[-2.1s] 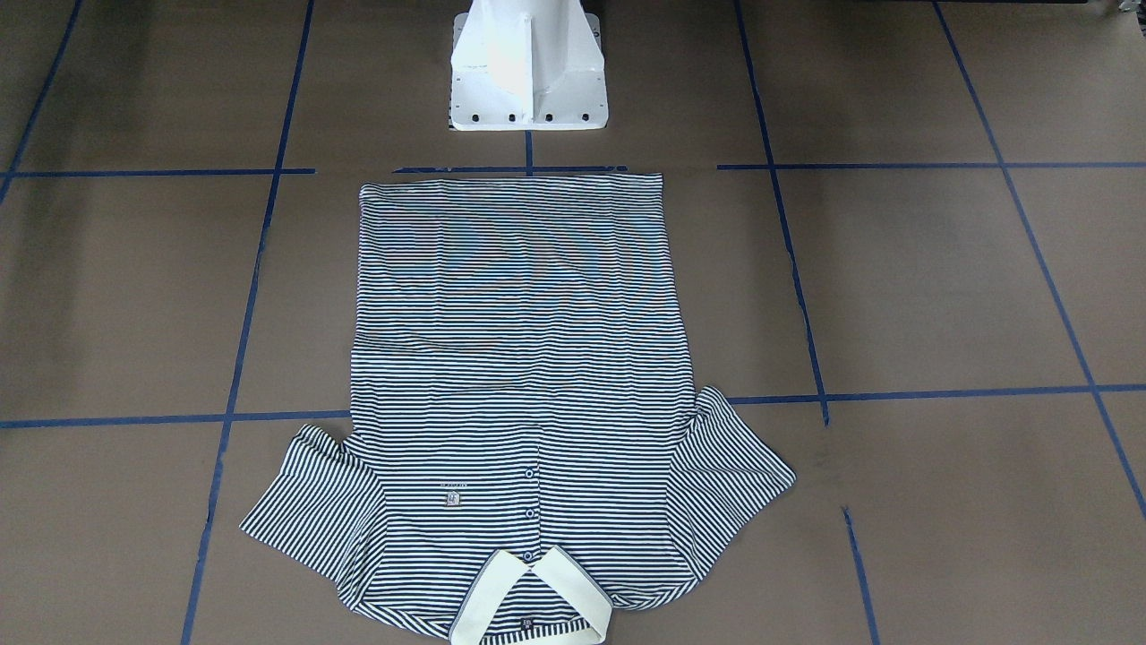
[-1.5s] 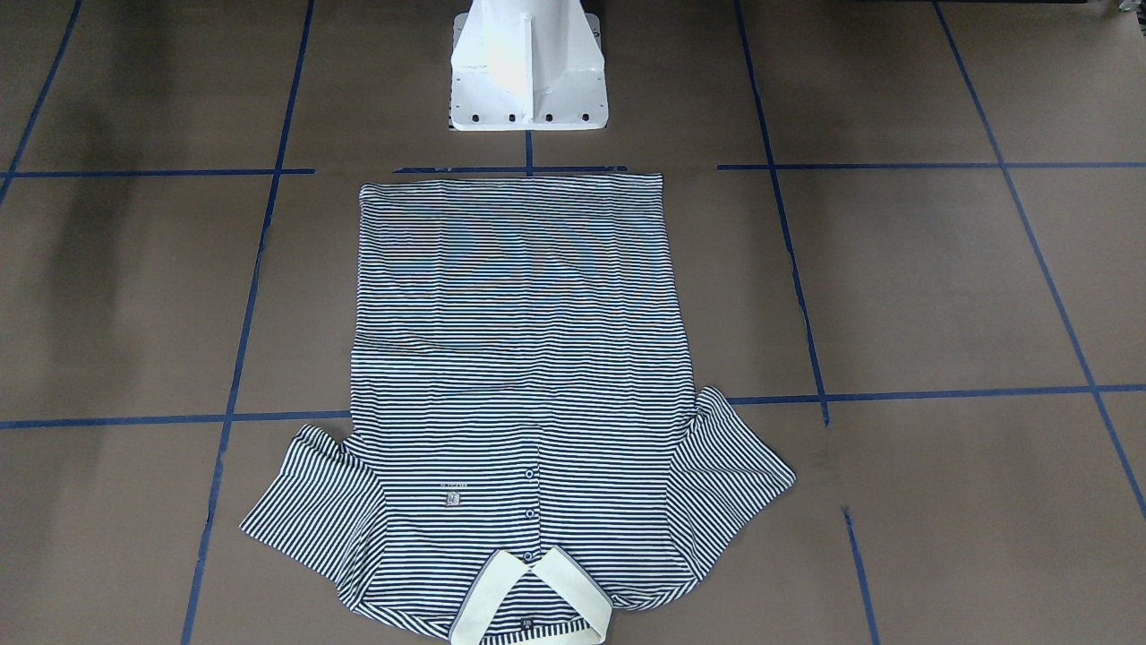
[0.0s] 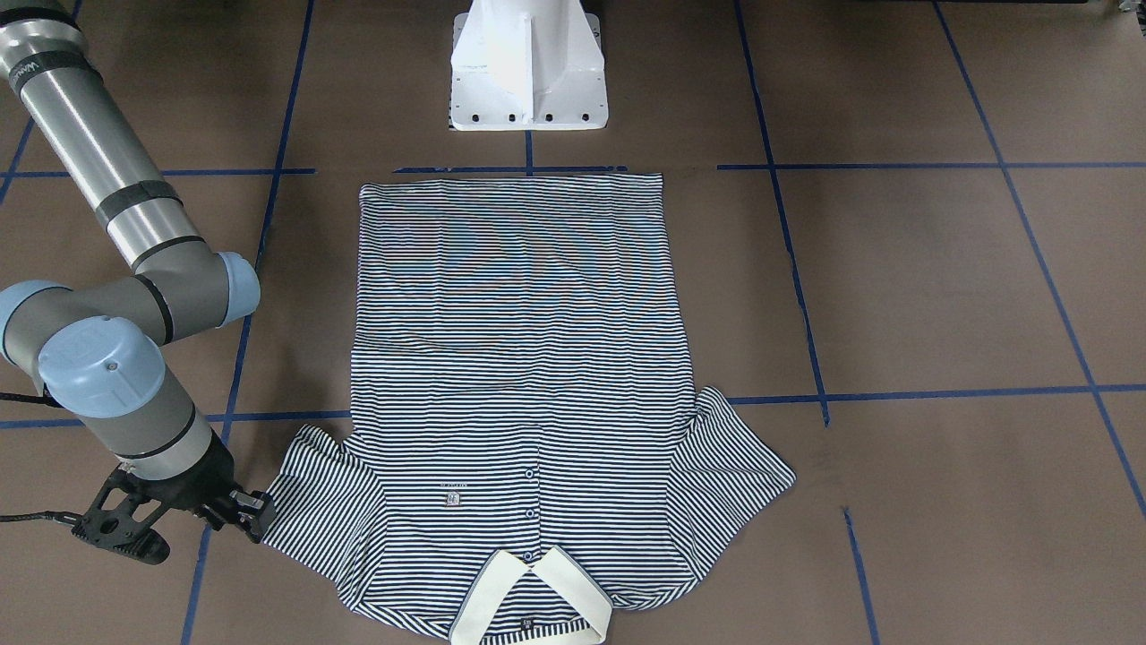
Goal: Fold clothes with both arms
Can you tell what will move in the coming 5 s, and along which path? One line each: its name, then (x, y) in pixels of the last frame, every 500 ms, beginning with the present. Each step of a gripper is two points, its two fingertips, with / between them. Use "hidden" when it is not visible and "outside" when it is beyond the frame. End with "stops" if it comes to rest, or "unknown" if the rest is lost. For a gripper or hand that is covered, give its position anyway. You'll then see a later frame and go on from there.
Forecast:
robot's left gripper: outside outside outside outside outside outside outside outside outside (1142, 288)/(1078, 273) (933, 400)/(872, 395)
robot's right gripper: (263, 536)/(226, 525) (267, 533)/(238, 524) (273, 523)/(272, 523) (379, 469)/(378, 469) (462, 467)/(461, 467) (435, 507)/(435, 507) (413, 535)/(412, 535) (437, 546)/(417, 537) (473, 549)/(439, 534) (431, 463)/(366, 443) (303, 361)/(244, 353)

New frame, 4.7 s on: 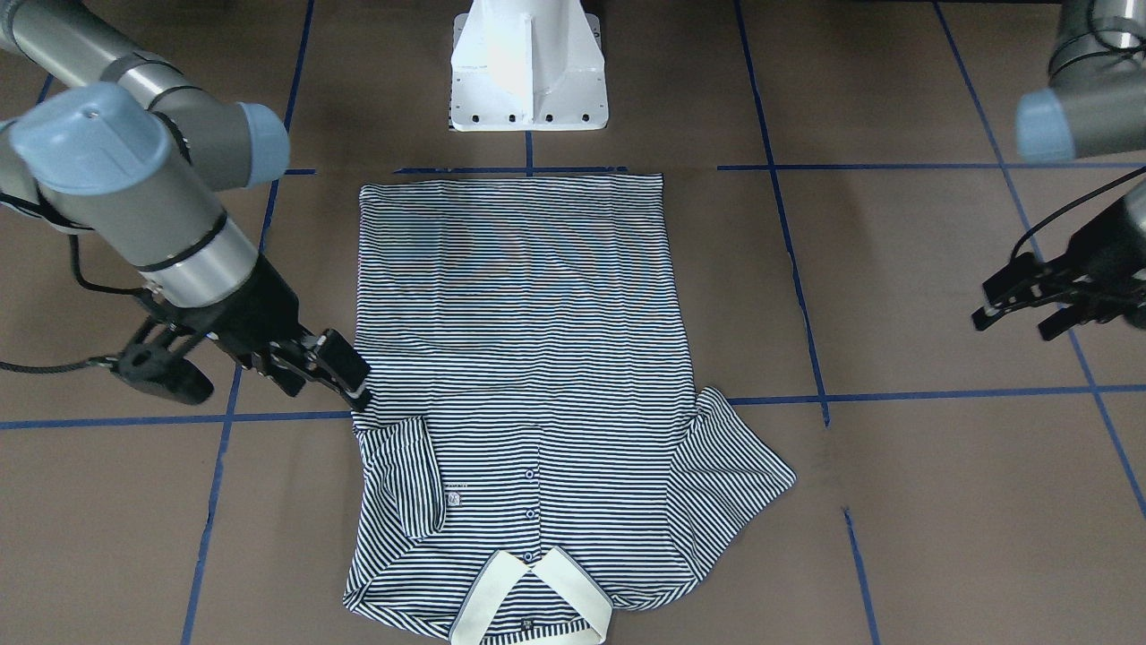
robot's left gripper: (1043, 335)/(980, 325) (886, 435)/(831, 432) (805, 472)/(764, 471) (799, 485)/(764, 485) (799, 486)/(766, 486) (796, 485)/(770, 485) (778, 485)/(777, 485) (730, 473)/(729, 473) (632, 452)/(631, 452) (632, 472)/(631, 472) (643, 489)/(642, 489)
robot's right gripper: (366, 407)/(304, 393) (282, 345)/(224, 338) (268, 335)/(211, 329) (267, 337)/(210, 331) (269, 337)/(211, 331) stops

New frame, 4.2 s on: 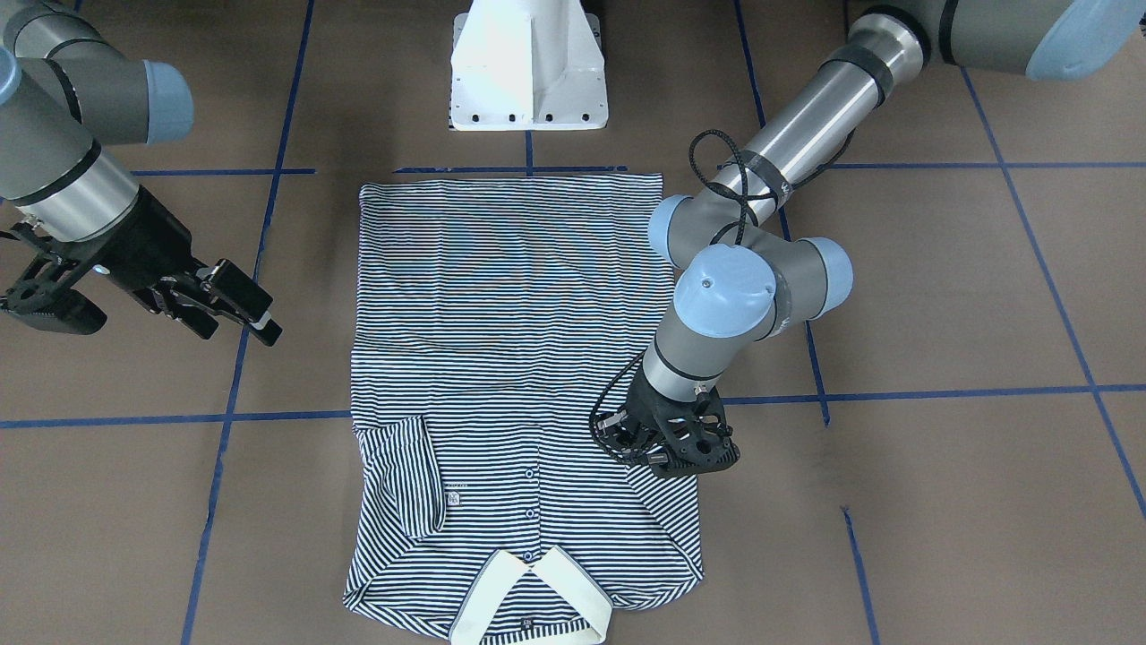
robot's left gripper: (627, 458)/(626, 458) (636, 478)/(635, 478) (644, 492)/(643, 492) (648, 497)/(645, 498) (663, 499)/(627, 503) (687, 432)/(652, 431) (693, 423)/(656, 421) (693, 422)/(656, 421) (693, 422)/(656, 421) (690, 417)/(653, 416) (670, 310)/(636, 308)
robot's right gripper: (275, 340)/(216, 334) (276, 342)/(217, 336) (275, 341)/(216, 336) (280, 346)/(222, 339) (343, 316)/(290, 306) (412, 232)/(365, 219) (408, 203)/(369, 188) (391, 205)/(356, 187) (382, 207)/(361, 195) (374, 198)/(373, 198) (377, 190)/(376, 189)

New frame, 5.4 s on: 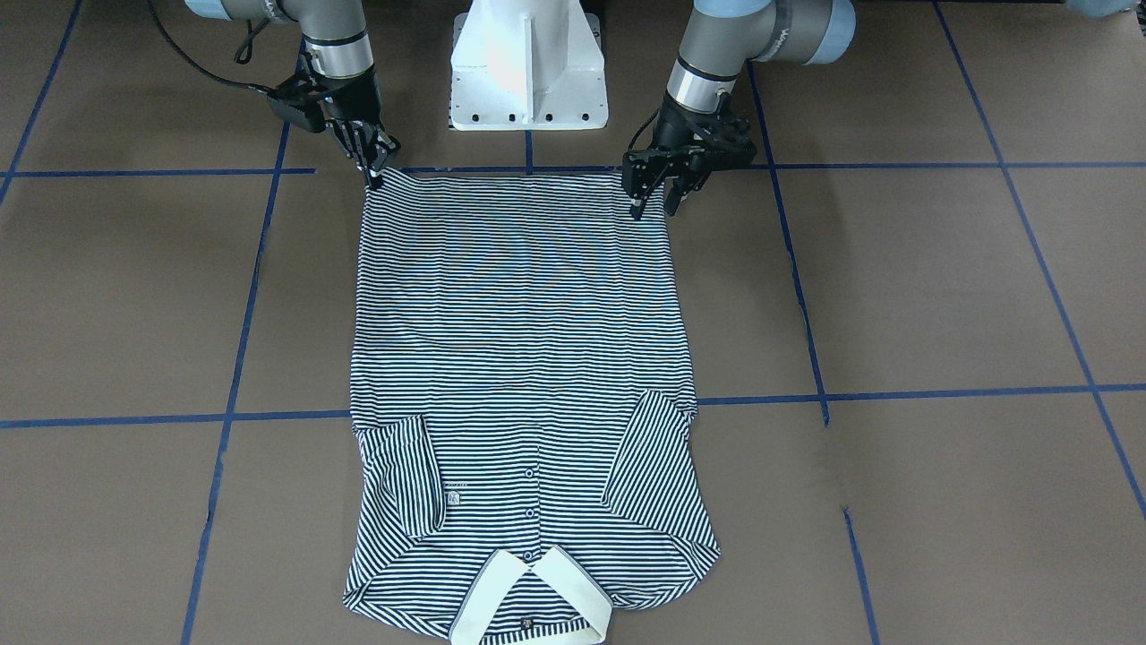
striped polo shirt: (523, 414) (523, 414) (523, 414) (523, 414) (523, 412) (523, 408) (526, 353) (528, 378) (530, 406) (532, 422) (531, 425)
robot's left gripper: (666, 218)/(634, 221) (670, 195)/(640, 199) (668, 189)/(638, 194) (667, 186)/(639, 190) (666, 186)/(645, 189) (651, 172)/(651, 172) (653, 104)/(653, 104) (657, 170)/(656, 170) (698, 328)/(697, 328) (717, 411)/(716, 411) (722, 436)/(721, 437)
robot's right gripper: (377, 189)/(376, 188) (374, 189)/(373, 189) (374, 189)/(373, 188) (374, 189)/(373, 188) (374, 189)/(373, 188) (377, 182)/(376, 181) (372, 126)/(371, 125) (373, 184)/(372, 183) (379, 350)/(377, 349) (361, 458)/(360, 457) (372, 490)/(371, 489)

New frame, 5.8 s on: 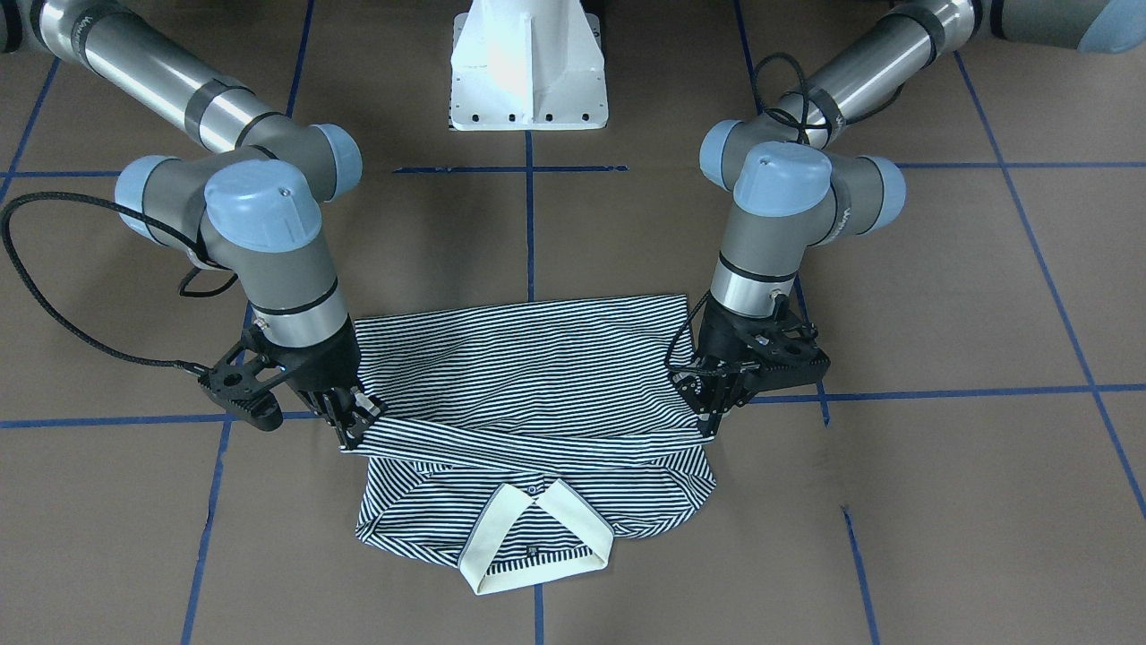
robot's left gripper: (705, 434)/(704, 434) (708, 428)/(707, 428) (717, 451)/(716, 451) (717, 463)/(716, 463) (711, 465)/(710, 465) (710, 435)/(709, 435) (719, 433)/(718, 434) (724, 447)/(723, 447) (725, 456)/(721, 457) (739, 458)/(716, 461) (734, 446)/(710, 449)
robot's right gripper: (356, 444)/(354, 444) (347, 441)/(346, 440) (356, 477)/(355, 476) (353, 495)/(352, 494) (356, 496)/(354, 495) (345, 466)/(343, 465) (332, 474)/(330, 473) (340, 490)/(338, 489) (345, 499)/(340, 496) (353, 510)/(330, 498) (362, 433)/(336, 422)

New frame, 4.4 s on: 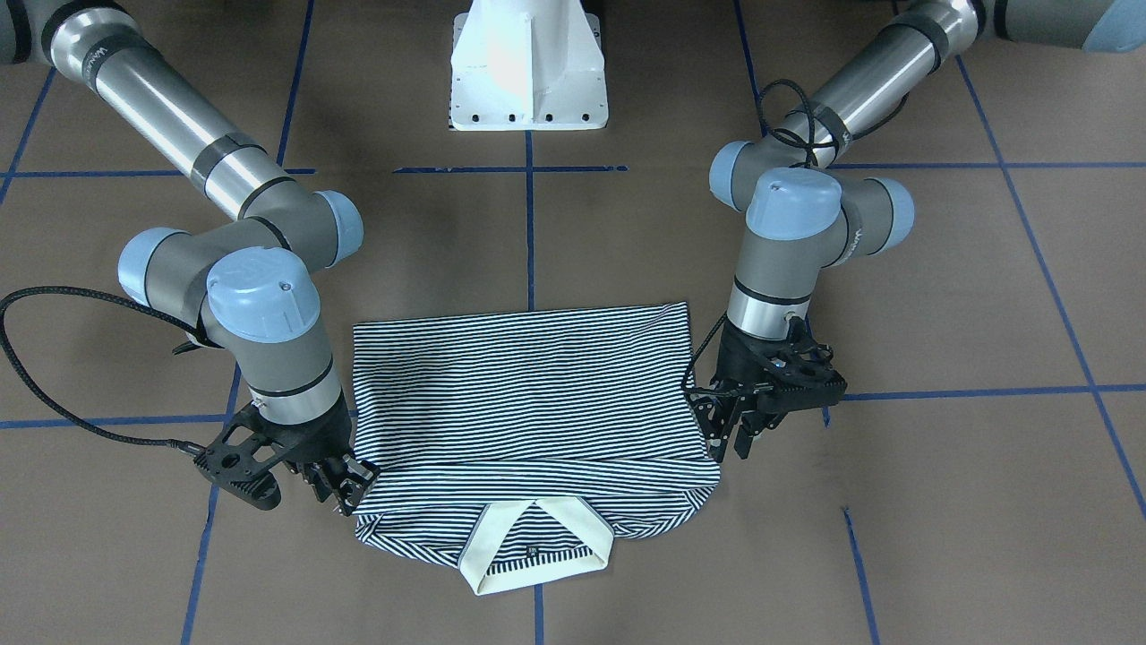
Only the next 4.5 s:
striped polo shirt: (528, 435) (528, 435) (528, 435) (528, 435) (528, 435) (514, 410) (466, 322) (447, 285) (446, 279) (445, 273)
robot's left gripper: (738, 457)/(715, 461) (734, 448)/(710, 450) (736, 443)/(712, 445) (734, 443)/(710, 445) (733, 443)/(709, 445) (733, 443)/(709, 445) (726, 434)/(702, 436) (695, 363)/(671, 363) (673, 275)/(647, 277) (644, 255)/(617, 258)
robot's right gripper: (352, 510)/(330, 498) (363, 452)/(337, 440) (358, 353)/(331, 342) (370, 340)/(342, 329) (374, 336)/(351, 327) (365, 312)/(365, 312) (362, 162)/(361, 162) (381, 98)/(374, 97) (358, 140)/(320, 131) (330, 173)/(291, 162)

